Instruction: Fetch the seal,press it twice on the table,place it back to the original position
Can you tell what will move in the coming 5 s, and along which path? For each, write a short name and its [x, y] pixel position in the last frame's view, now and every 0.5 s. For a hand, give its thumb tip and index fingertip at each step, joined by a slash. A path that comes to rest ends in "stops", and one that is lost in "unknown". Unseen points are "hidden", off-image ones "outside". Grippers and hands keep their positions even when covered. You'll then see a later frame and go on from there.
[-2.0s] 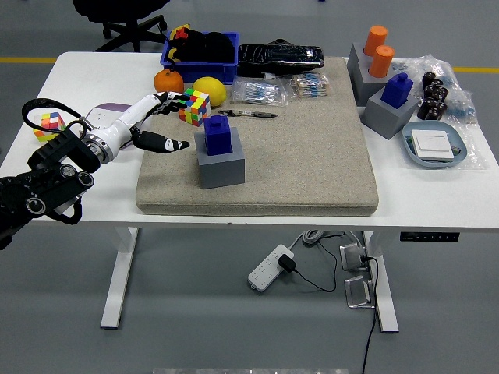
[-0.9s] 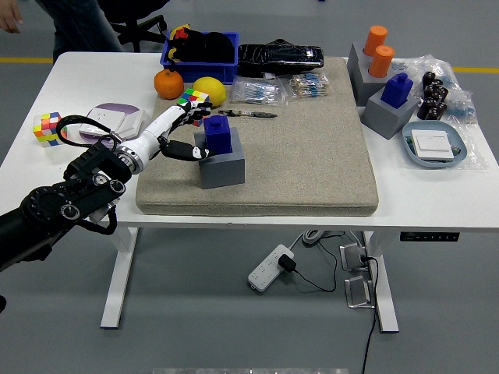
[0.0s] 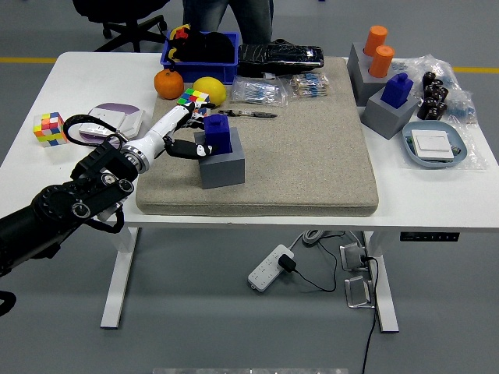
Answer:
blue seal block: [218, 136] [218, 130] [210, 114] [166, 105] [144, 134] [157, 153] [162, 158] [167, 163] [168, 165] [164, 150] [164, 116]
white and black robot hand: [216, 149]/[215, 105] [218, 140]/[216, 100] [209, 127]/[206, 86] [167, 122]/[160, 79] [145, 148]/[136, 111] [158, 166]/[150, 130] [163, 172]/[155, 136] [168, 177]/[161, 142] [169, 179]/[161, 145] [166, 165]/[158, 130] [166, 132]/[158, 94]

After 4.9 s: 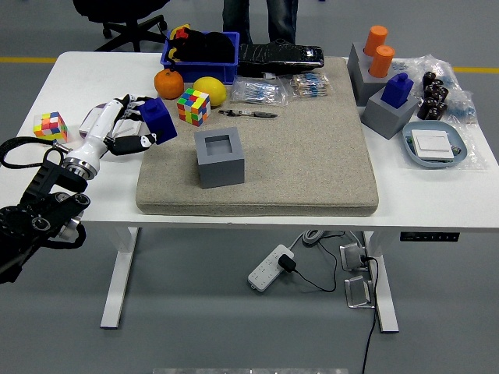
blue seal block: [157, 120] [189, 99] [217, 119] [218, 126] [219, 132] [223, 136] stops
white and black robot hand: [160, 136]/[152, 99] [189, 117]/[179, 73] [214, 136]/[212, 92] [215, 142]/[217, 100] [217, 147]/[219, 109] [219, 152]/[225, 114] [219, 153]/[224, 113] [210, 148]/[213, 102] [178, 114]/[166, 74] [134, 102]/[110, 63] [96, 105]/[67, 63]

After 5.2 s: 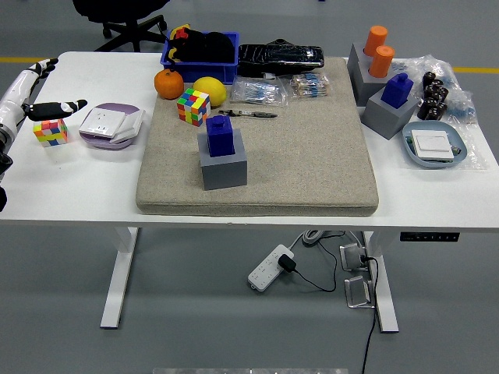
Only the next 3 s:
white and black robot hand: [87, 102]/[58, 60] [83, 95]/[54, 55] [79, 93]/[50, 52] [81, 93]/[52, 52] [82, 91]/[54, 51] stops

